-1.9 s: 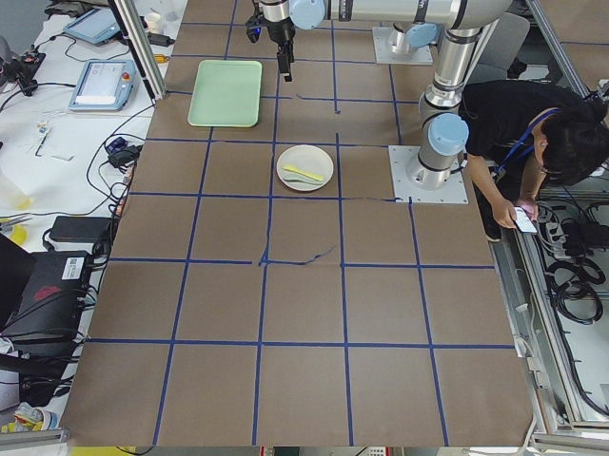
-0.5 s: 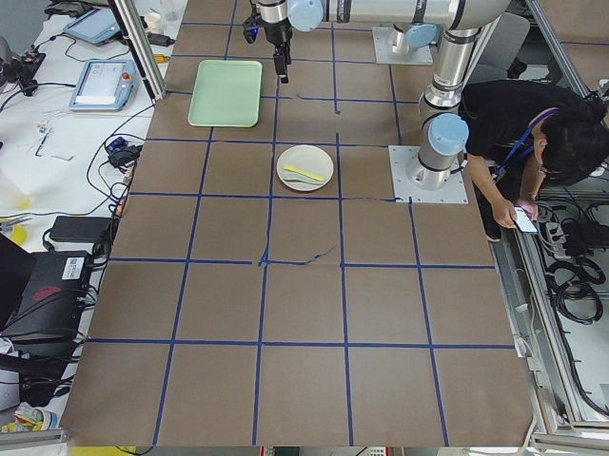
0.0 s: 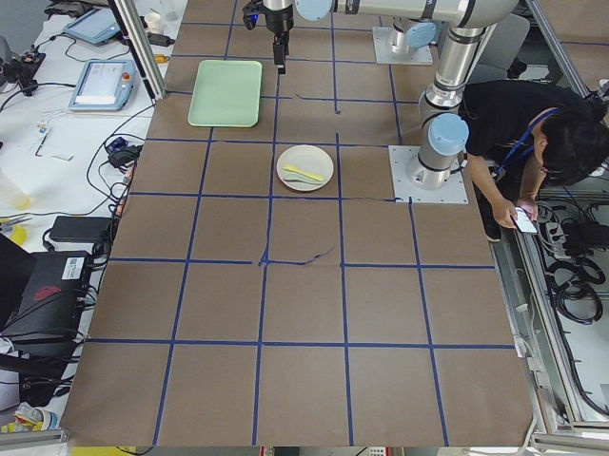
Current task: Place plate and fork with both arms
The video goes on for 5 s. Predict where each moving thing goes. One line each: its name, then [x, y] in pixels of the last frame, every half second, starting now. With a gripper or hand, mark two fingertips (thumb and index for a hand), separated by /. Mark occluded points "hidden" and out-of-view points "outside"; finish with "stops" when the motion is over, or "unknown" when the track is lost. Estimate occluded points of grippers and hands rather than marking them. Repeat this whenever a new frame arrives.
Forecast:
white round plate: [304, 167] [304, 167] [304, 167] [304, 167] [304, 167] [304, 167] [304, 167] [304, 167] [304, 164] [286, 144] [264, 120]
right gripper: [282, 74]/[281, 69] [284, 77]/[283, 72] [286, 83]/[284, 78] [285, 135]/[282, 129] [289, 163]/[286, 156] [295, 181]/[293, 175] [301, 200]/[300, 193] [303, 197]/[302, 192] [297, 190]/[297, 186] [280, 168]/[280, 164] [259, 143]/[259, 139]

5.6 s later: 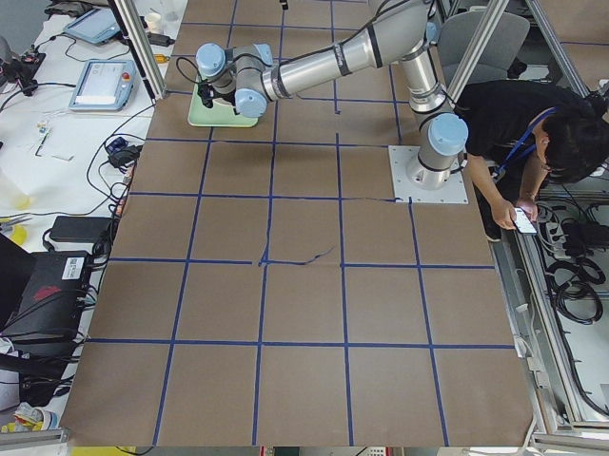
right gripper: [235, 112]/[235, 108] [219, 103]/[219, 99] [221, 104]/[221, 100] [225, 107]/[225, 102] [231, 111]/[230, 106] [237, 117]/[234, 112] [243, 122]/[239, 117] [249, 125]/[245, 119] [256, 128]/[252, 122] [263, 130]/[259, 124] [264, 132]/[261, 126]
left gripper: [285, 9]/[284, 7] [285, 10]/[284, 7] [285, 11]/[283, 7] [285, 11]/[283, 7] [275, 19]/[274, 15] [263, 29]/[262, 24] [250, 39]/[249, 34] [245, 52]/[244, 47] [240, 65]/[239, 59] [234, 78]/[233, 72] [232, 87]/[231, 82]
hand on the left: [516, 218]/[514, 228] [516, 218]/[514, 228] [516, 218]/[514, 228] [516, 218]/[514, 228] [516, 218]/[514, 228] [515, 218]/[514, 228] [515, 218]/[514, 228] [518, 201]/[520, 213] [521, 184]/[526, 197] [524, 168]/[533, 182] [506, 153]/[502, 164]
hand on the right: [528, 212]/[532, 221] [528, 212]/[532, 221] [528, 212]/[532, 221] [528, 213]/[532, 221] [528, 213]/[532, 221] [528, 212]/[532, 221] [528, 212]/[532, 221] [532, 196]/[536, 206] [535, 180]/[539, 191] [539, 165]/[543, 176] [509, 149]/[514, 160]

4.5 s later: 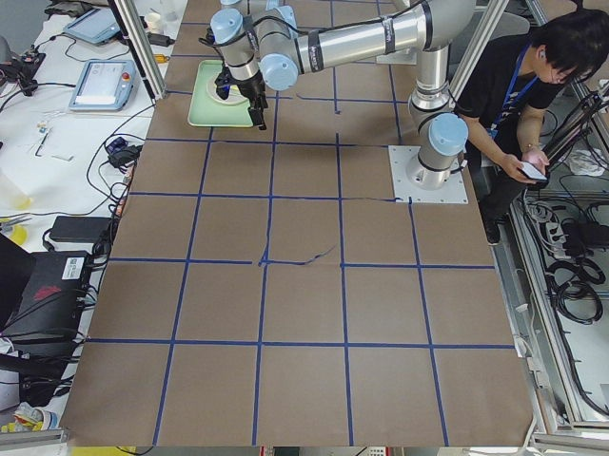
yellow plastic fork: [229, 89] [229, 89] [229, 89] [229, 89] [229, 88] [229, 86] [229, 84] [229, 76] [229, 68] [229, 63] [231, 69]
left gripper: [234, 78]/[233, 72] [231, 87]/[231, 82] [231, 89]/[231, 85] [230, 90]/[230, 87] [230, 89]/[230, 86] [230, 87]/[230, 84] [230, 85]/[230, 82] [230, 77]/[230, 74] [230, 69]/[230, 67] [230, 65]/[230, 62] [231, 70]/[231, 66]
hand on the left: [524, 167]/[533, 181] [506, 152]/[502, 164] [496, 153]/[492, 164] [488, 156]/[485, 167] [488, 161]/[485, 171] [492, 166]/[488, 177] [497, 172]/[491, 183] [499, 171]/[493, 182] [501, 171]/[495, 181] [504, 168]/[499, 178] [511, 160]/[506, 171]
hand on the right: [539, 164]/[543, 176] [508, 149]/[514, 160] [499, 139]/[500, 150] [493, 129]/[487, 141] outside outside outside outside outside outside outside

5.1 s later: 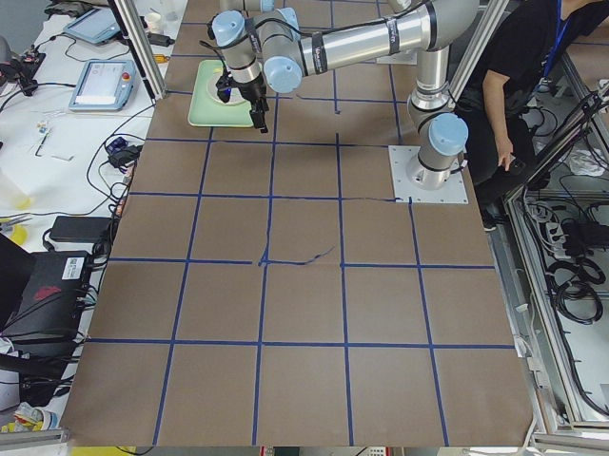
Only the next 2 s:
right gripper: [265, 133]/[261, 127] [267, 122]/[263, 116] [269, 110]/[266, 105] [275, 99]/[273, 93] [282, 87]/[280, 82]

